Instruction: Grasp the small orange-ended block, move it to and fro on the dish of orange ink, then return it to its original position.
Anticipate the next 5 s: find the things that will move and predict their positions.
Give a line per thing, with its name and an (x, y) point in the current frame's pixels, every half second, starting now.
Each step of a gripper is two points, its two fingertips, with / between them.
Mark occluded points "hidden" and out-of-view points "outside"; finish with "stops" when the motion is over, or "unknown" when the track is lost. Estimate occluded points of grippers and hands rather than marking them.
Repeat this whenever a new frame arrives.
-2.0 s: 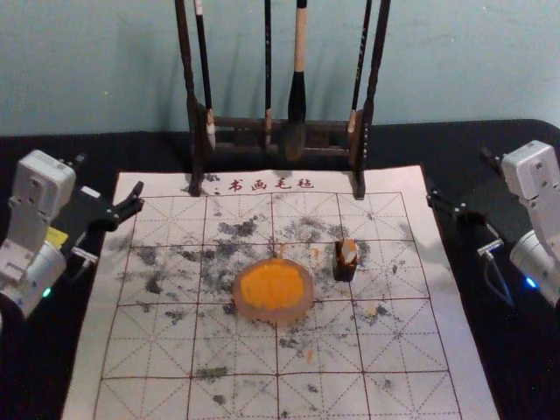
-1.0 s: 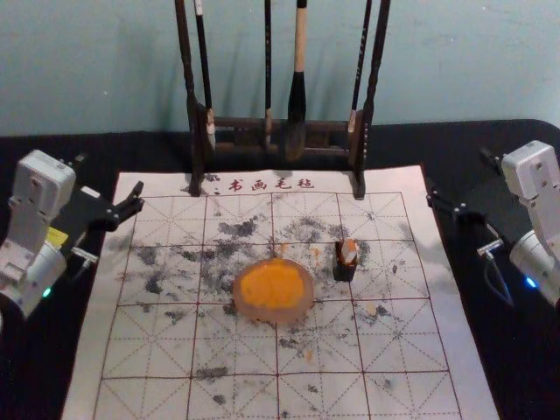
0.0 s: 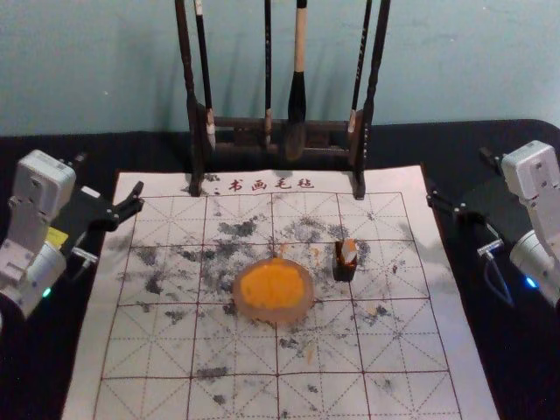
small orange-ended block: (347, 255) (347, 255) (347, 255) (347, 255) (347, 255) (347, 255) (348, 255) (351, 254) (354, 255) (354, 255) (338, 243)
robot's right gripper: (430, 178)/(481, 150) (412, 202)/(461, 173) (363, 274)/(405, 240) (336, 258)/(380, 228) (326, 249)/(371, 222) (324, 249)/(369, 222) (328, 246)/(364, 224) (338, 240)/(355, 230) (345, 238)/(351, 234) (345, 237)/(351, 233) (348, 214)/(354, 210)

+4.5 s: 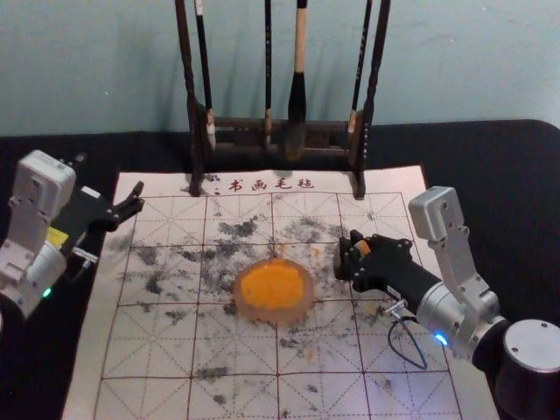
small orange-ended block: (354, 255) (338, 243) (322, 231) (306, 219) (293, 247) (282, 259) (277, 257) (276, 257) (279, 260) (288, 267) (289, 280)
robot's right gripper: (345, 237)/(351, 233) (348, 214)/(354, 210) (339, 190)/(344, 184) (291, 204)/(295, 197) (270, 240)/(273, 233) (264, 251)/(266, 244) (257, 247)/(259, 240) (258, 248)/(260, 241) (261, 249)/(263, 241) (271, 259)/(272, 252) (270, 274)/(271, 266)

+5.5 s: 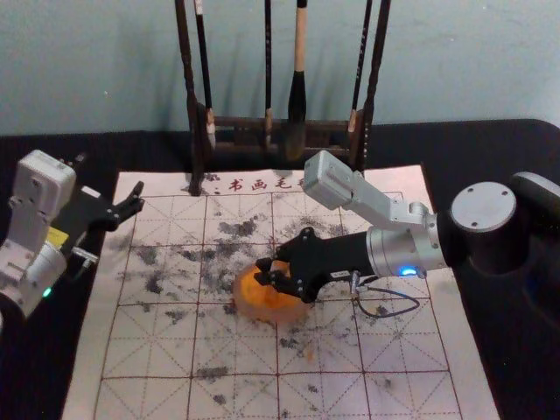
small orange-ended block: (276, 280) (267, 270) (277, 266) (288, 263) (291, 265) (291, 274) (289, 280) (282, 274) (275, 268) (283, 263) (295, 267)
robot's right gripper: (256, 273)/(258, 266) (247, 261)/(249, 253) (256, 252)/(258, 245) (271, 255)/(273, 248) (275, 258)/(276, 251) (279, 269)/(280, 262) (270, 275)/(271, 268) (257, 274)/(258, 266) (252, 260)/(254, 253) (268, 255)/(269, 247) (281, 261)/(282, 253)

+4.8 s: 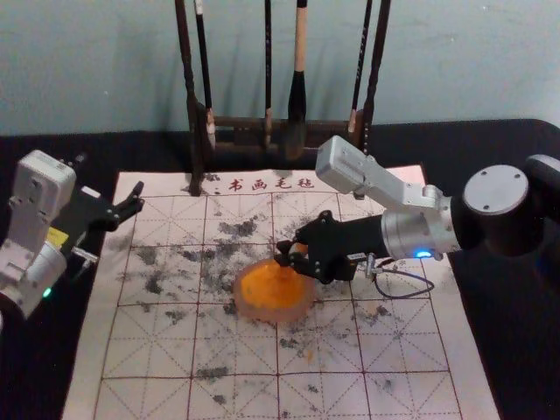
small orange-ended block: (293, 262) (297, 275) (282, 283) (272, 277) (279, 268) (289, 258) (314, 245) (339, 232) (357, 226) (362, 232) (362, 237)
robot's right gripper: (277, 255)/(279, 248) (279, 270)/(280, 262) (264, 278)/(265, 271) (255, 271)/(255, 263) (258, 258)/(260, 251) (270, 253)/(271, 246) (277, 239)/(278, 232) (319, 215)/(323, 209) (348, 215)/(352, 209) (352, 222)/(356, 218) (352, 224)/(356, 219)

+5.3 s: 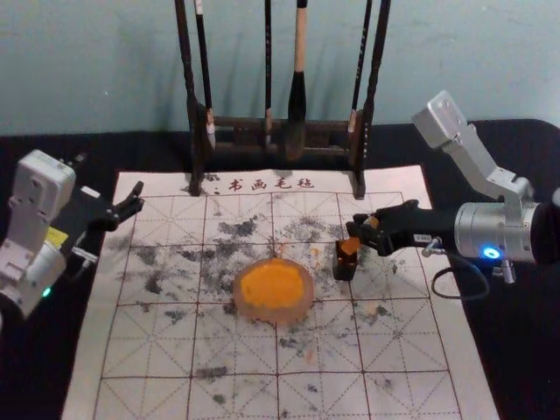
small orange-ended block: (360, 235) (358, 241) (354, 242) (354, 242) (352, 254) stops
robot's right gripper: (350, 224)/(354, 219) (348, 229)/(352, 225) (344, 232)/(348, 227) (344, 232)/(348, 227) (335, 238)/(352, 221) (329, 246)/(360, 214) (347, 175)/(388, 144) (392, 174)/(442, 150) (392, 182)/(441, 159) stops

